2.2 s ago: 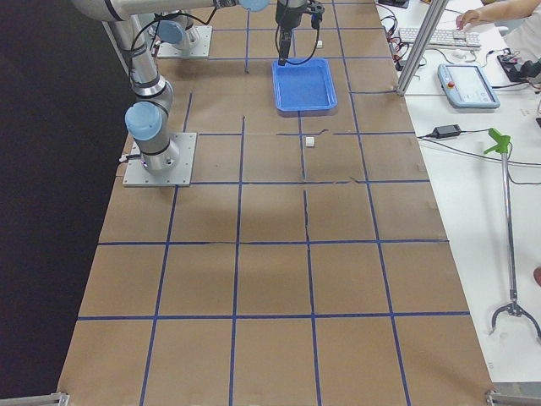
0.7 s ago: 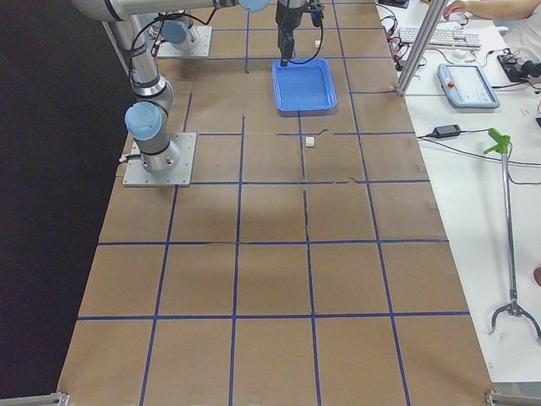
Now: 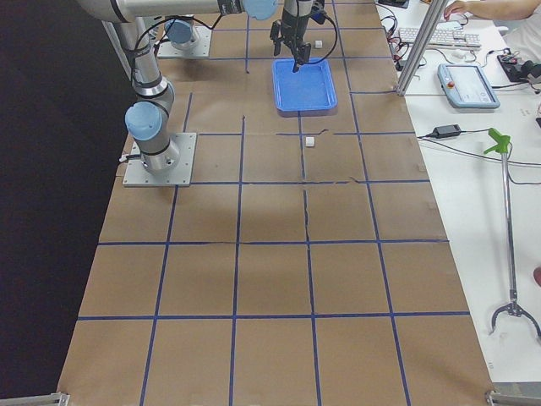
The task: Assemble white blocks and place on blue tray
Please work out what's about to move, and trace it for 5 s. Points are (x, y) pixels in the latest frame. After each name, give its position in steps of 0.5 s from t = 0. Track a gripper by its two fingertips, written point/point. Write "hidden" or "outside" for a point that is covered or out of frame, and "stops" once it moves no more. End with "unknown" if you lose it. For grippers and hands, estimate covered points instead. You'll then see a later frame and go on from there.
small white block: (310, 142) (310, 142) (310, 142) (310, 142) (310, 142) (310, 142) (310, 142) (310, 142) (311, 140) (316, 132) (318, 120)
small white block: (319, 44) (319, 44) (319, 44) (319, 44) (319, 48) (320, 52) (315, 61) (306, 72) (301, 79) hidden hidden
robot's left gripper: (317, 5)/(319, 15) (320, 24)/(321, 34) (320, 34)/(320, 44) (320, 39)/(320, 46) (320, 42)/(320, 46) (323, 49)/(320, 53) (315, 65)/(308, 67) (304, 77)/(297, 77) (304, 81)/(297, 81) (310, 71)/(292, 73) (306, 35)/(286, 39)
robot's right gripper: (278, 56)/(295, 72) (293, 77)/(318, 83) (304, 101)/(329, 103) (305, 121)/(328, 121) (301, 135)/(323, 135) (296, 138)/(317, 139) (297, 142)/(318, 142) (299, 142)/(319, 142) (306, 142)/(315, 142) (315, 138)/(324, 138) (313, 121)/(321, 121)

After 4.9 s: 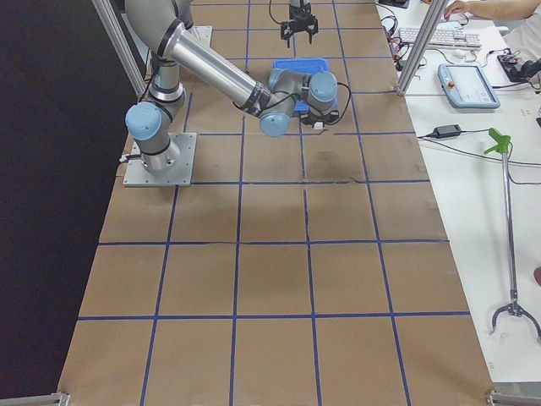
small white block: (319, 125) (314, 102) (310, 85) (307, 83) (306, 83) (304, 86) stops
robot's left gripper: (309, 46)/(289, 49) (296, 7)/(276, 12) outside outside outside stops
robot's right gripper: (313, 126)/(322, 126) (309, 100)/(317, 100) (305, 80)/(313, 79) (304, 80)/(311, 80) (302, 84)/(310, 83) (301, 86)/(308, 86) stops

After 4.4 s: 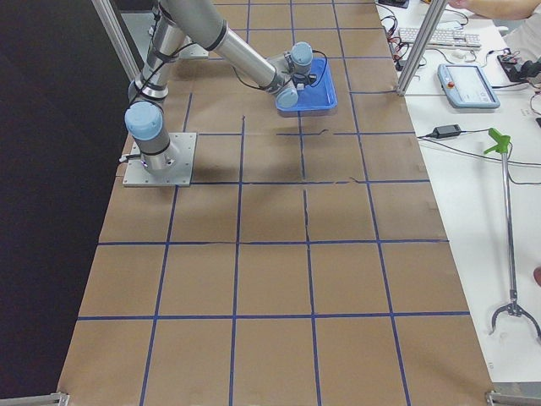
robot's right gripper: (297, 86)/(304, 86) (296, 86)/(304, 86) (297, 86)/(304, 86) (297, 86)/(304, 86) (296, 86)/(305, 86) (296, 86)/(306, 86) (296, 85)/(307, 85) (293, 80)/(312, 82) (289, 82)/(308, 89) (288, 87)/(306, 100) (296, 75)/(306, 92)

